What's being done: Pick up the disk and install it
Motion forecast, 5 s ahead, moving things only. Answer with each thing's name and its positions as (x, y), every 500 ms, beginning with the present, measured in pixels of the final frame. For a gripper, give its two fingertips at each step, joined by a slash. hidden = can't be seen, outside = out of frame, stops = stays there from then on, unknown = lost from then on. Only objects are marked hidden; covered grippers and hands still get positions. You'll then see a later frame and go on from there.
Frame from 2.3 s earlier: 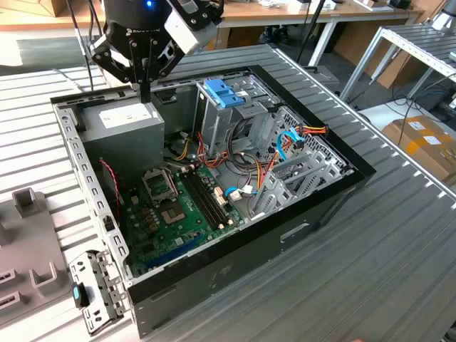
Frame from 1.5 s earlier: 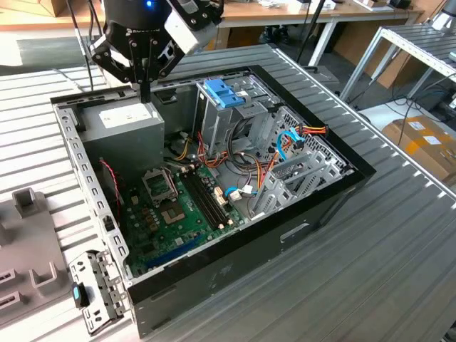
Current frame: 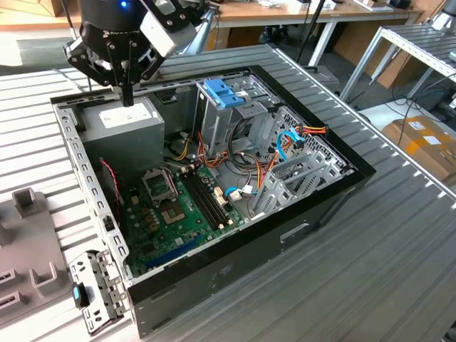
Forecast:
gripper: (124, 105)/(124, 105) (110, 108)/(110, 108) (100, 110)/(100, 110) (93, 112)/(92, 112) (85, 113)/(84, 113) (76, 115)/(75, 115) (66, 117)/(65, 118) (56, 119)/(56, 119) (41, 122)/(41, 122) (30, 125)/(29, 125) (18, 127)/(17, 127)

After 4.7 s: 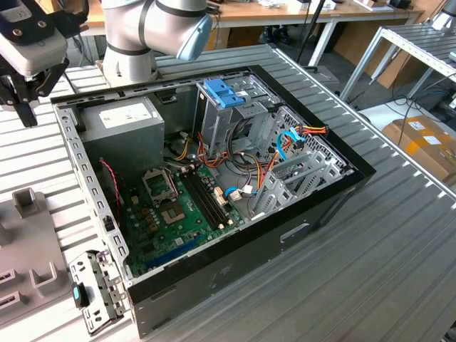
gripper: (25, 126)/(25, 126) (12, 128)/(11, 129) outside outside outside outside outside outside outside outside outside

